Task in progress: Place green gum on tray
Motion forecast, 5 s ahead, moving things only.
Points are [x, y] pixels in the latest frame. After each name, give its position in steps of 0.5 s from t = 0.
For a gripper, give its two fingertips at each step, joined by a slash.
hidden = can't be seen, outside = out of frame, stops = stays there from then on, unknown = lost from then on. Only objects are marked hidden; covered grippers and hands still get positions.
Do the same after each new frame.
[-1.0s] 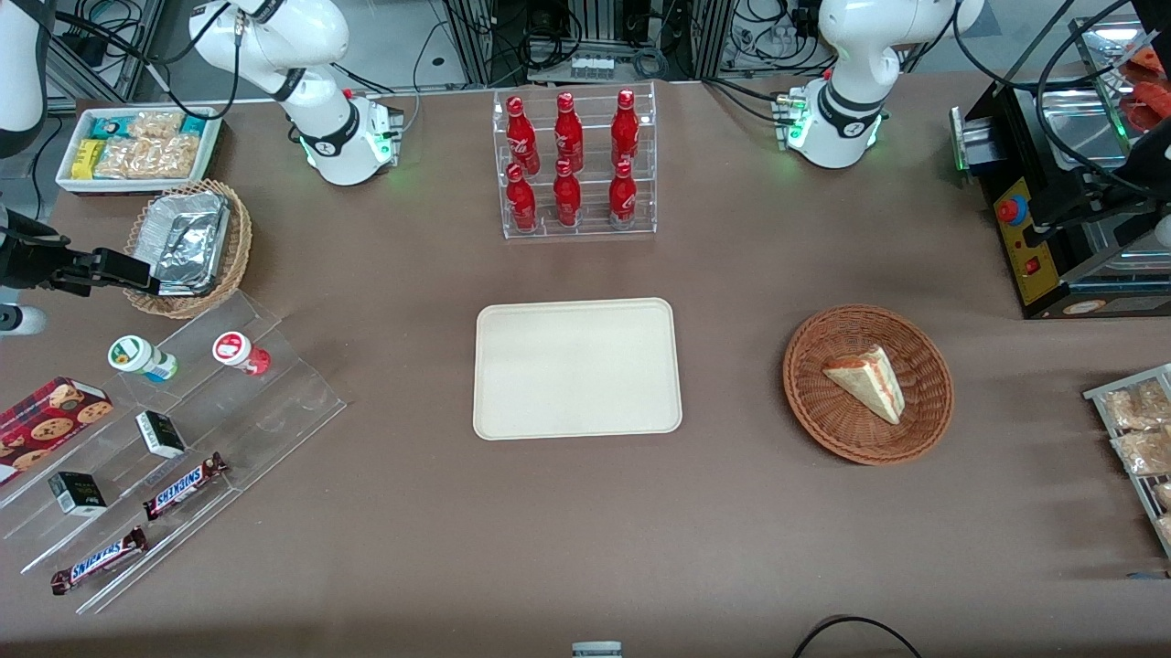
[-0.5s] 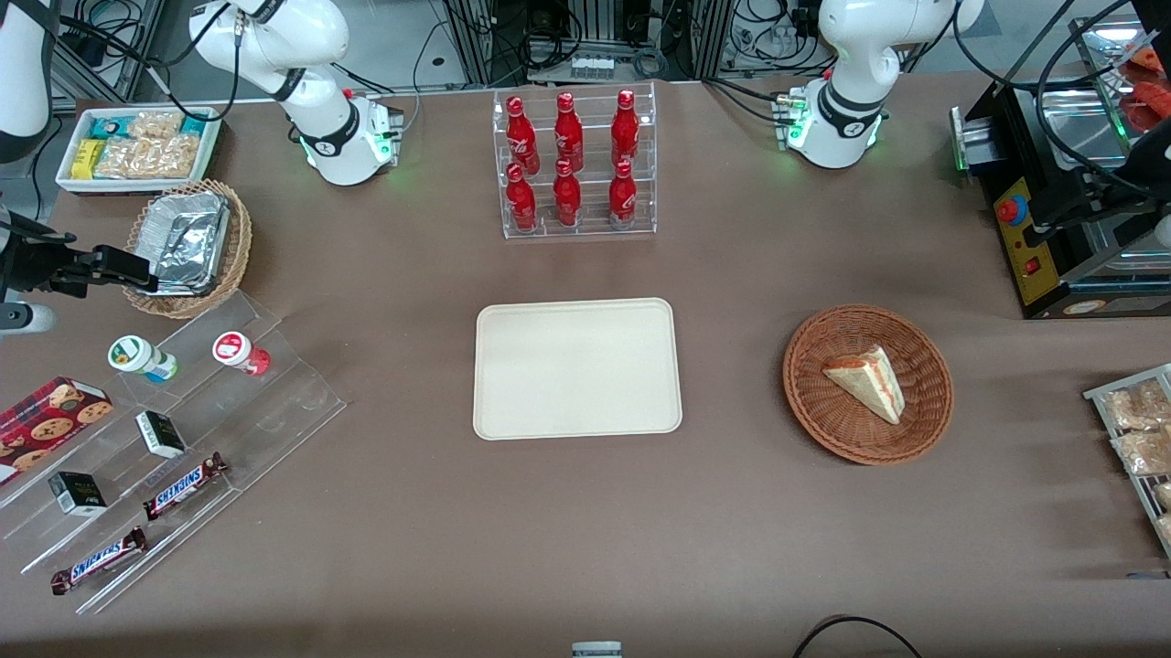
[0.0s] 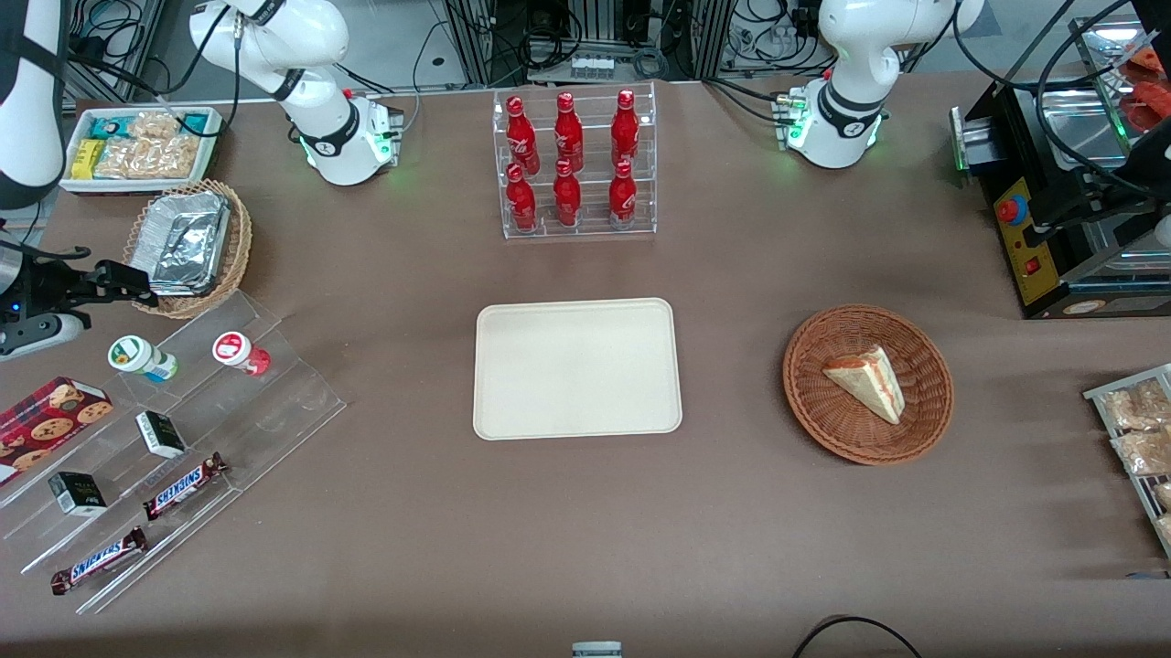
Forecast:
green-and-white gum bottle: [141, 358] [141, 358] [141, 358] [141, 358] [141, 358] [150, 356] [167, 353] [211, 349] [310, 343] [417, 345] hidden
gripper: [93, 321]/[155, 302] [73, 355]/[129, 314] [78, 364]/[127, 320] [94, 368]/[141, 326] [105, 376]/[150, 335] [121, 372]/[149, 348] [128, 364]/[155, 339] [181, 361]/[210, 336] [284, 351]/[315, 332] [397, 341]/[431, 331] [496, 360]/[528, 357]

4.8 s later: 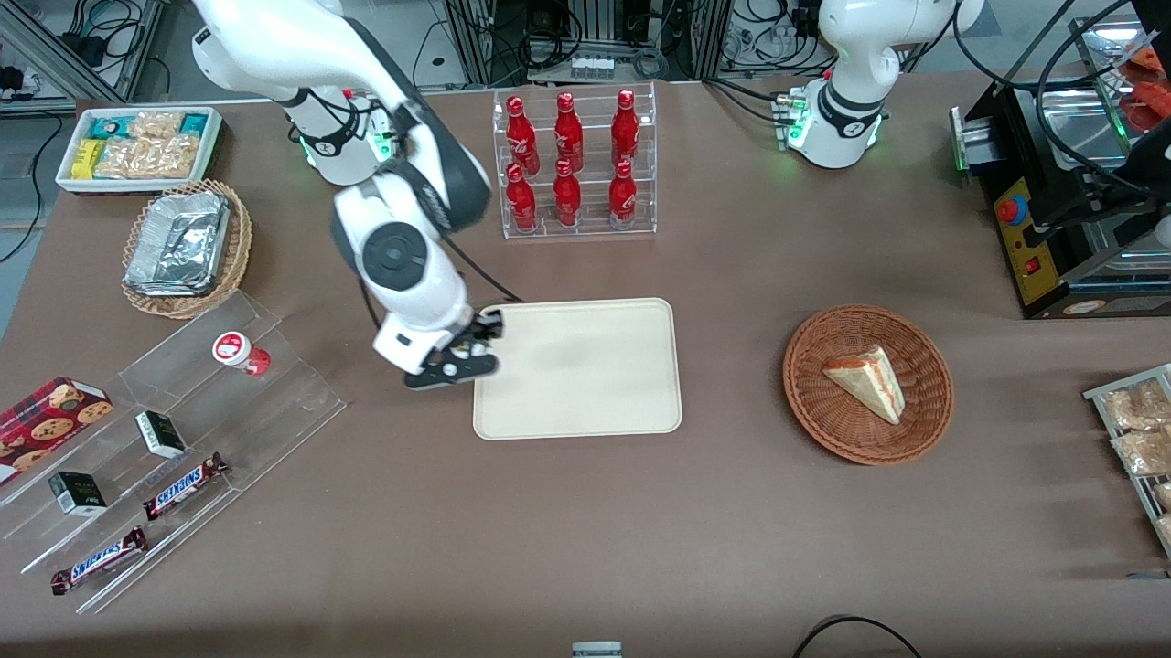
green-and-white gum bottle: [474, 349] hidden hidden hidden hidden [574, 377] stops
gripper: [454, 350]/[487, 343] [532, 370]/[563, 369] [558, 377]/[587, 377] [548, 375]/[595, 375] [550, 375]/[599, 375] [528, 356]/[581, 352] [469, 355]/[526, 344] [379, 372]/[438, 354] [280, 363]/[341, 353] [200, 334]/[263, 323] [142, 277]/[206, 272]

